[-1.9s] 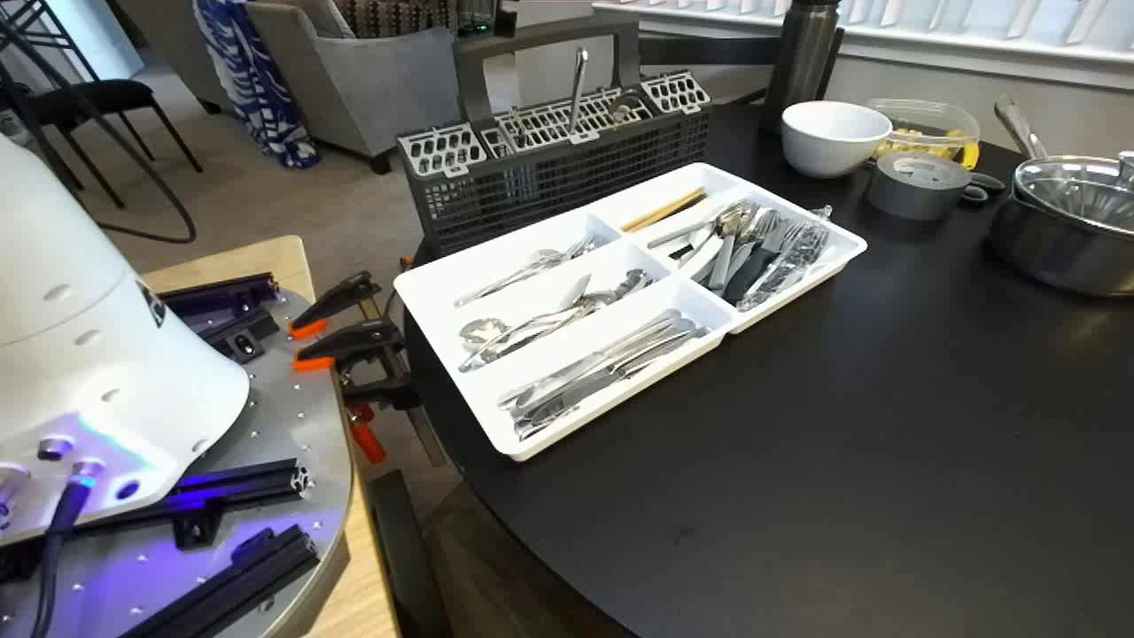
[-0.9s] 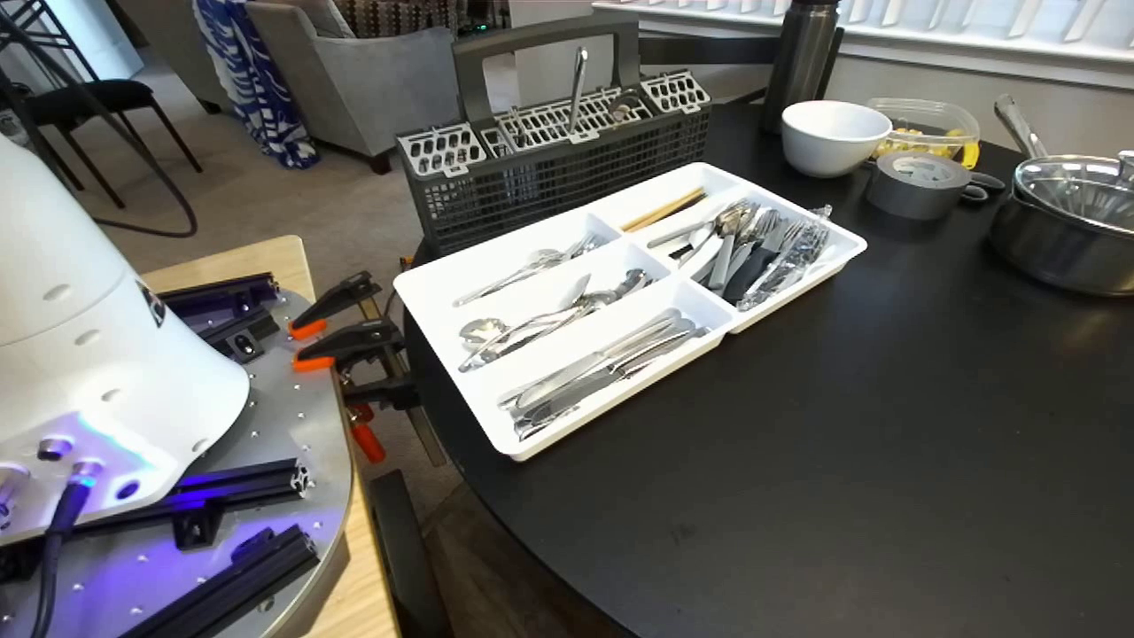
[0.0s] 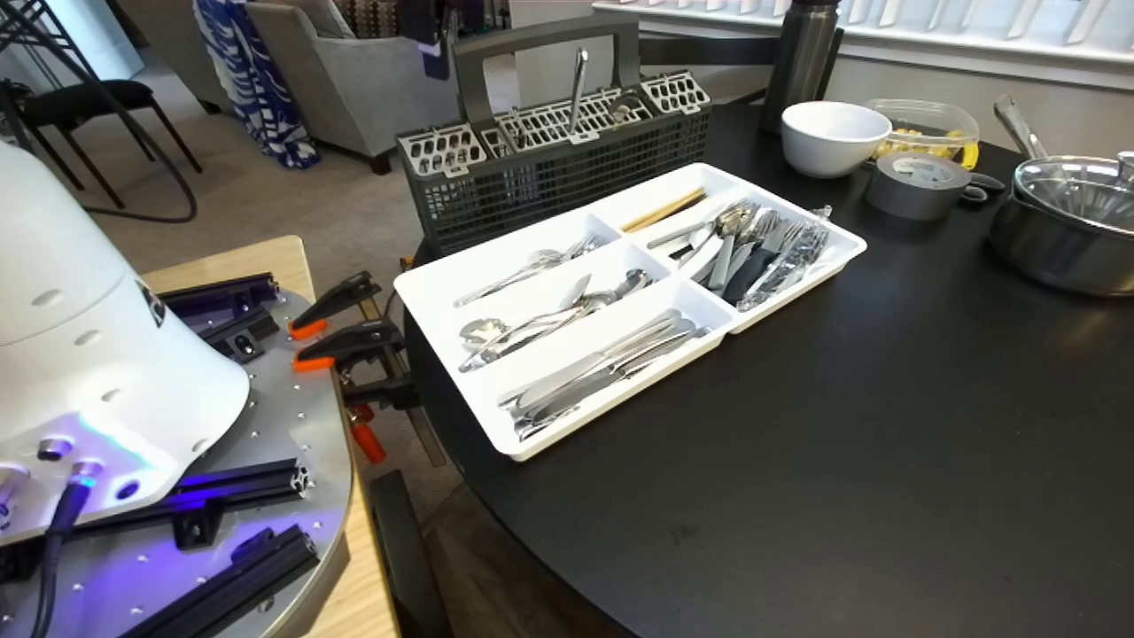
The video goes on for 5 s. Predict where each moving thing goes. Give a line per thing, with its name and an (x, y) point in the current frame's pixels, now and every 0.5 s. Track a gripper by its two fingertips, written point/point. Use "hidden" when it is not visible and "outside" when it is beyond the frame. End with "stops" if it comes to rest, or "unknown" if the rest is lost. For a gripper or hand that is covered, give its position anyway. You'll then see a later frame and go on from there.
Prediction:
silver fork: (516, 161) (516, 161) (516, 161) (516, 161) (516, 161) (516, 161) (516, 161) (518, 162) (521, 163) (525, 133) (530, 99)
gripper: (439, 77)/(473, 33) (459, 101)/(512, 63) (457, 98)/(513, 61) (442, 74)/(514, 53) (451, 96)/(526, 92) (465, 117)/(537, 111) (480, 125)/(537, 118) (501, 129)/(524, 125) (524, 121)/(526, 120) (530, 79)/(532, 78) (536, 32)/(539, 31)

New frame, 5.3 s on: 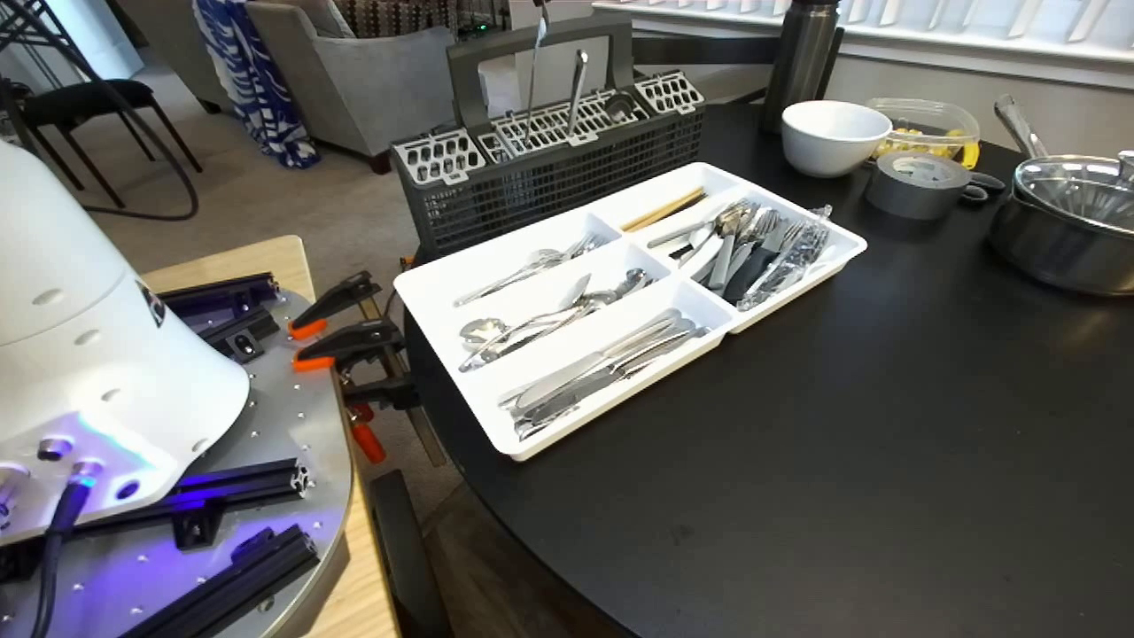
silver fork: (533, 76) (487, 86) (418, 136) (439, 175) (467, 218) (496, 263) (505, 278) stops
gripper: (542, 3)/(545, 1) outside (454, 76)/(457, 76) (478, 120)/(482, 121) (507, 148)/(511, 148) (503, 147)/(545, 148) (506, 90)/(588, 78) (532, 50)/(616, 20) (533, 51)/(611, 26) (522, 53)/(600, 38) (551, 58)/(626, 48)

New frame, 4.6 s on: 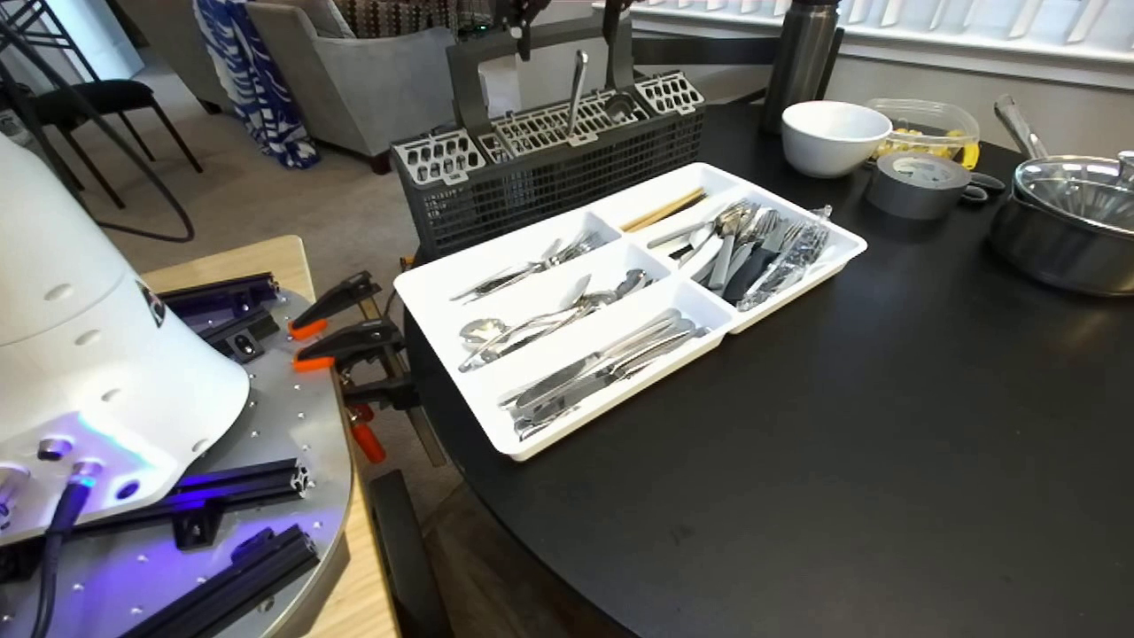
silver table knife: (572, 126) (572, 126) (572, 126) (572, 126) (569, 126) (565, 126) (569, 106) (568, 82) (565, 39) (489, 35) (443, 91)
gripper: (527, 57)/(604, 44) (554, 54)/(627, 45) (543, 52)/(607, 49) (537, 85)/(593, 85) (549, 96)/(577, 94) (565, 84)/(570, 84) (572, 57)/(578, 56) (565, 23)/(572, 22) outside outside (448, 7)/(457, 10)

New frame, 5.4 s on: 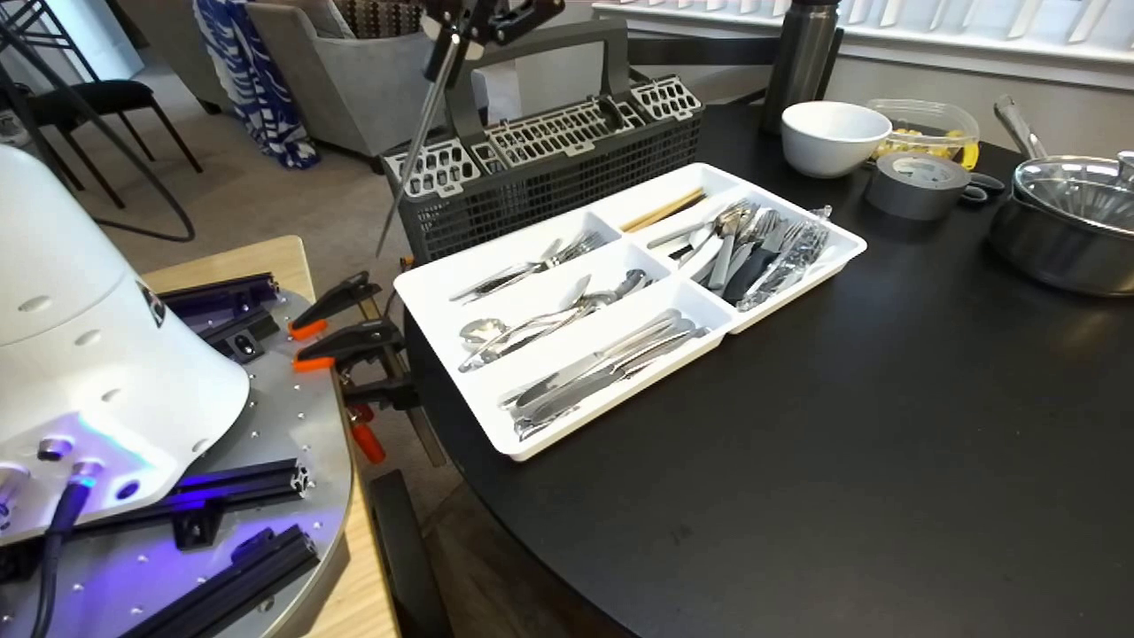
silver table knife: (415, 147) (391, 130) (402, 119) (436, 168) (520, 260) (625, 262) (633, 272) (630, 266) (633, 265) (630, 270) (615, 284)
gripper: (432, 81)/(442, 86) (409, 72)/(422, 80) (416, 70)/(428, 78) (454, 108)/(466, 116) (575, 167)/(585, 174) (674, 161)/(684, 168) (679, 190)/(688, 196) (675, 192)/(683, 198) (676, 200)/(683, 206) (674, 204)/(681, 209) (661, 219)/(669, 225)

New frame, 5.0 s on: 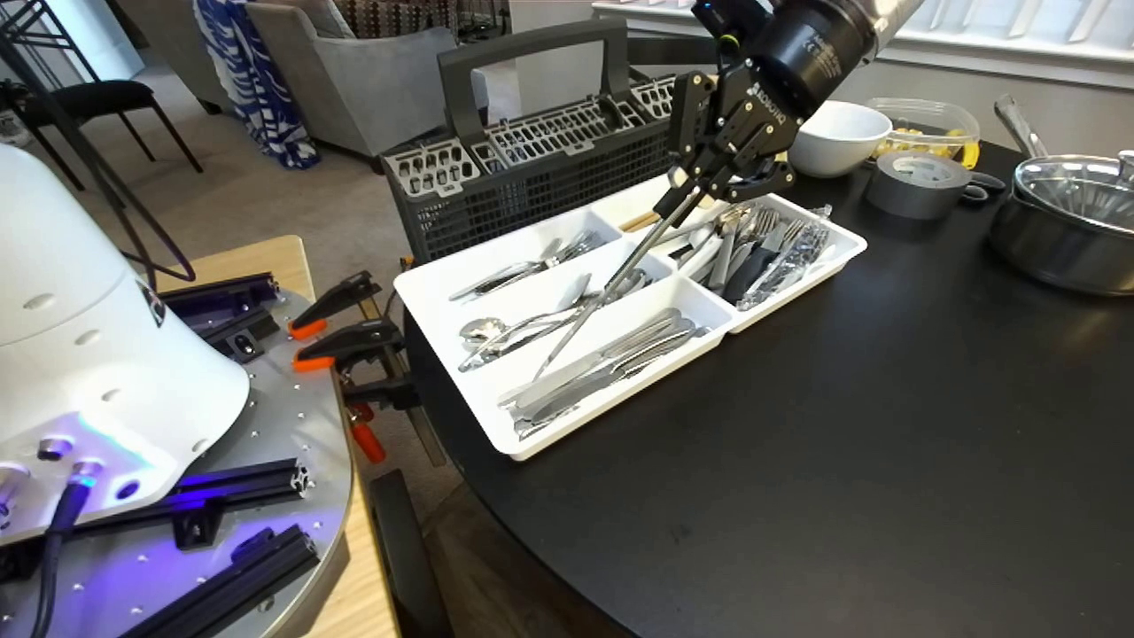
silver table knife: (615, 284) (607, 325) (599, 367) stops
gripper: (661, 219)/(669, 225) (641, 192)/(681, 232) (644, 149)/(716, 220) (647, 47)/(740, 110) outside/(711, 18) outside/(703, 7) (717, 38)/(838, 34) (768, 25)/outside outside outside (536, 49)/(601, 14)

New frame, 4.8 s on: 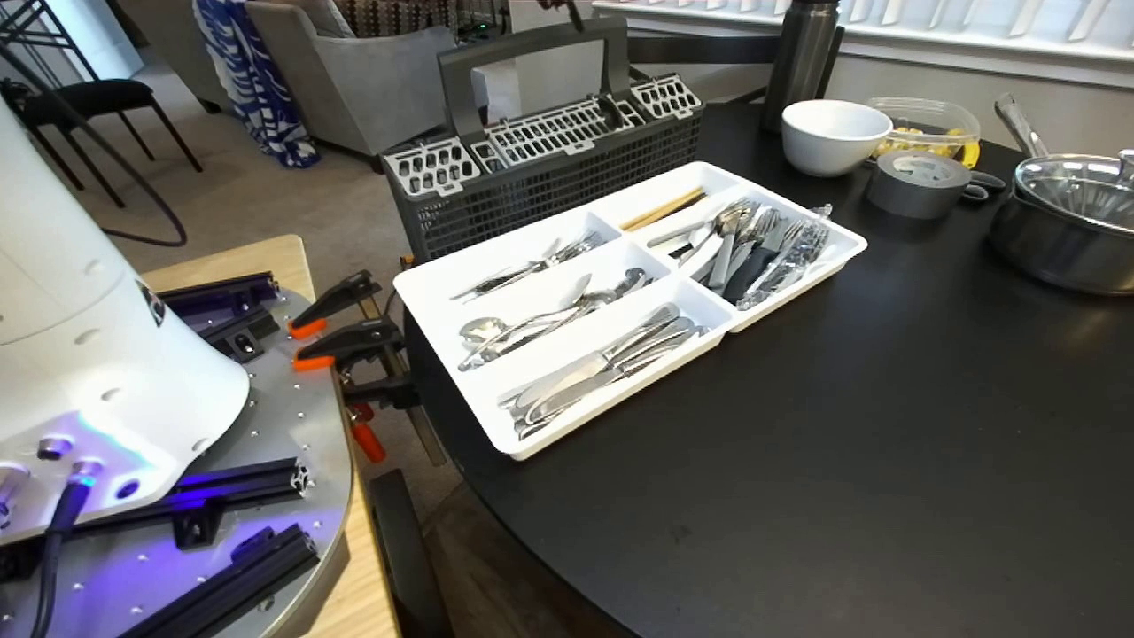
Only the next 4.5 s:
gripper: (582, 29)/outside (537, 59)/(613, 33) (540, 58)/(621, 33) (581, 65)/(654, 23) (611, 76)/(663, 16) (573, 114)/(615, 60) (584, 136)/(628, 83) (593, 147)/(638, 93) (606, 130)/(648, 72) (608, 119)/(636, 77)

